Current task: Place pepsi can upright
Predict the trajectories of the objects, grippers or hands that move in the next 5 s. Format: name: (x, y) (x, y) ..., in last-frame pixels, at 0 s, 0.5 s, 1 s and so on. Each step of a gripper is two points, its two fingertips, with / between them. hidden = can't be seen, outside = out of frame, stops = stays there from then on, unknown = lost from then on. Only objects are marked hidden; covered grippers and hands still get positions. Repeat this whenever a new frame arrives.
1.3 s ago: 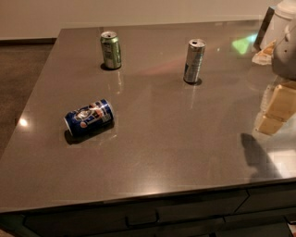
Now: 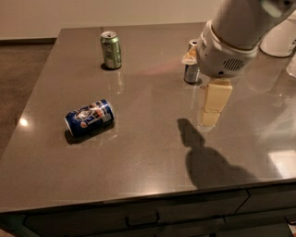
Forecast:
blue pepsi can: (89, 118) (89, 118) (89, 118) (89, 118) (89, 118) (89, 118) (89, 118) (90, 120) (93, 119) (98, 110) (100, 102)
robot gripper: (205, 129)/(184, 62) (178, 131)/(156, 67) (150, 132)/(128, 73) (134, 137)/(113, 80) (118, 141)/(98, 86) (109, 144)/(91, 90) (101, 147)/(84, 94) (93, 144)/(81, 105) (92, 134)/(86, 109) (95, 125)/(90, 100) (96, 116)/(91, 91)

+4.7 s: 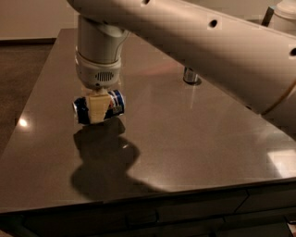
blue pepsi can: (99, 107) (99, 102) (98, 103) (96, 105) (93, 105) (95, 103) (99, 103) (102, 103) (104, 103) (108, 103) (112, 103)
robot gripper: (97, 122)/(91, 97) (95, 116)/(90, 91) (92, 115)/(88, 90) (88, 115)/(86, 90) (84, 112)/(85, 88) (85, 108)/(88, 87) (90, 106)/(93, 87) (95, 107)/(97, 87) (98, 107)/(101, 88) (102, 107)/(105, 88) (107, 107)/(109, 88)

